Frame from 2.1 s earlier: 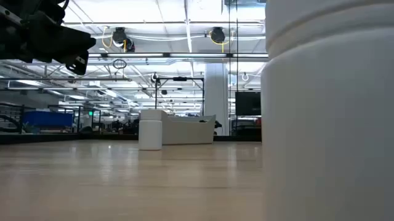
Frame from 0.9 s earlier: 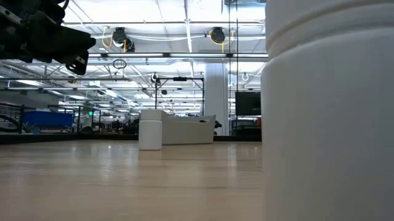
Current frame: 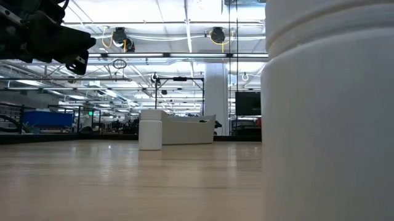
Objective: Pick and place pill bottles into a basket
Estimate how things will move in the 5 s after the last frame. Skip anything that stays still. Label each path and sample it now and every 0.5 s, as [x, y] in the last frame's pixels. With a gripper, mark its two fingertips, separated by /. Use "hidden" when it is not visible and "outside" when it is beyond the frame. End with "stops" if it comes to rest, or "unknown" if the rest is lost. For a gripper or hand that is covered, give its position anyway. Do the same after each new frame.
white pill bottle: hidden hidden hidden hidden hidden hidden [234, 75] [200, 87] [182, 100] [181, 123] [184, 127]
robot's right gripper: [300, 33]/[299, 35] [278, 60]/[274, 70] [280, 96]/[276, 99] [277, 110]/[274, 110] [276, 114]/[275, 114] [264, 96]/[263, 98] [231, 61]/[233, 64] [198, 77]/[202, 79] [179, 94]/[184, 95] [180, 113]/[185, 113] [184, 117]/[189, 117]

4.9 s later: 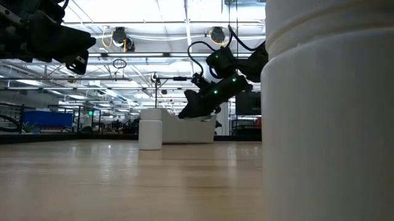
robot's right gripper: [183, 116]/[188, 116] [182, 117]/[188, 116] [179, 114]/[185, 114] [165, 95]/[170, 97] [151, 91]/[156, 93] [155, 96]/[161, 100] [150, 103]/[158, 107] [147, 96]/[155, 103] [147, 114]/[156, 118] [146, 114]/[155, 119] [149, 116]/[153, 118]

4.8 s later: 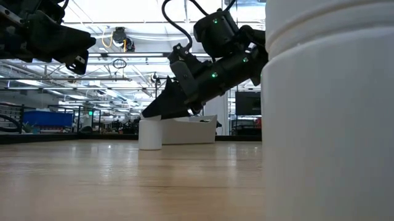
white pill bottle: [183, 130] [183, 130] [183, 130] [183, 130] [183, 130] [183, 130] [185, 128] [189, 129] [192, 129] stops
white pill bottle: [150, 130] [146, 119] [159, 70] [171, 85] [184, 100] [196, 115] [195, 125] [191, 120] [186, 114] [180, 114] [173, 118]
robot's right gripper: [147, 115]/[154, 118] [145, 103]/[150, 106] [157, 59]/[162, 62] [177, 85]/[182, 86] [192, 100]/[197, 101] [194, 106]/[198, 107] [193, 114]/[198, 115] [192, 116]/[197, 117] [185, 107]/[191, 109] [175, 92]/[181, 95] [166, 108]/[172, 110]

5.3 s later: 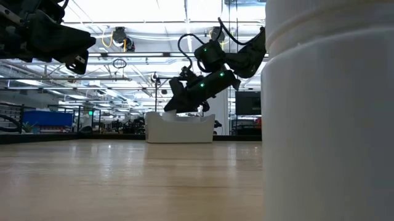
robot's right gripper: [168, 109]/[174, 110] [167, 109]/[173, 111] [166, 109]/[173, 111] [167, 112]/[175, 113] [168, 106]/[175, 109] [176, 104]/[185, 108] [179, 115]/[188, 118] [184, 124]/[193, 125] [186, 128]/[196, 130] [187, 129]/[194, 131] [186, 129]/[187, 129]

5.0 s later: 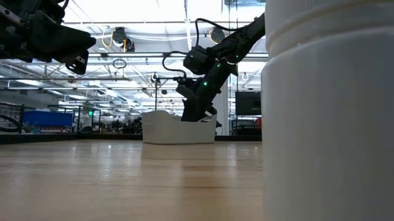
white pill bottle: hidden hidden hidden hidden hidden [175, 103] [172, 90] [165, 69] [153, 58] [136, 53] [130, 50]
robot's left gripper: [95, 41]/[91, 37] [95, 41]/[91, 37] [95, 41]/[91, 37] [95, 41]/[91, 37] [95, 41]/[91, 37] [95, 41]/[91, 37] [95, 41]/[91, 38] [95, 24]/[91, 19] [85, 44]/[81, 38] [83, 76]/[80, 63] [122, 69]/[113, 20]
robot's right gripper: [186, 129]/[187, 129] [181, 126]/[184, 126] [180, 127]/[185, 127] [185, 131]/[189, 133] [185, 134]/[187, 134] [184, 120]/[186, 118] [173, 82]/[174, 80] [170, 65]/[171, 61] [165, 72]/[163, 64] [145, 64]/[145, 54] [141, 64]/[140, 54]

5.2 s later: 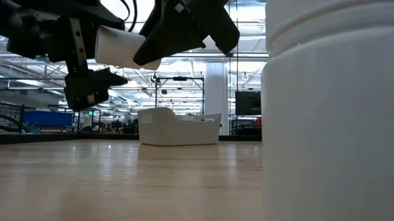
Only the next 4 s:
white pill bottle: [128, 48] [140, 60] [134, 56] [128, 67] [123, 67] [123, 31] [106, 10] [107, 0] [110, 0]
robot's left gripper: [128, 83]/[121, 30] [128, 83]/[124, 52] [129, 86]/[122, 39] [122, 82]/[115, 51] [124, 90]/[112, 69] [127, 53]/[122, 42] [112, 35]/[109, 31] [110, 18]/[109, 14] [119, 18]/[118, 12]
robot's right gripper: [141, 62]/[140, 52] [153, 72]/[149, 61] [149, 69]/[145, 59] [142, 64]/[140, 54] outside/[140, 2] outside outside outside outside

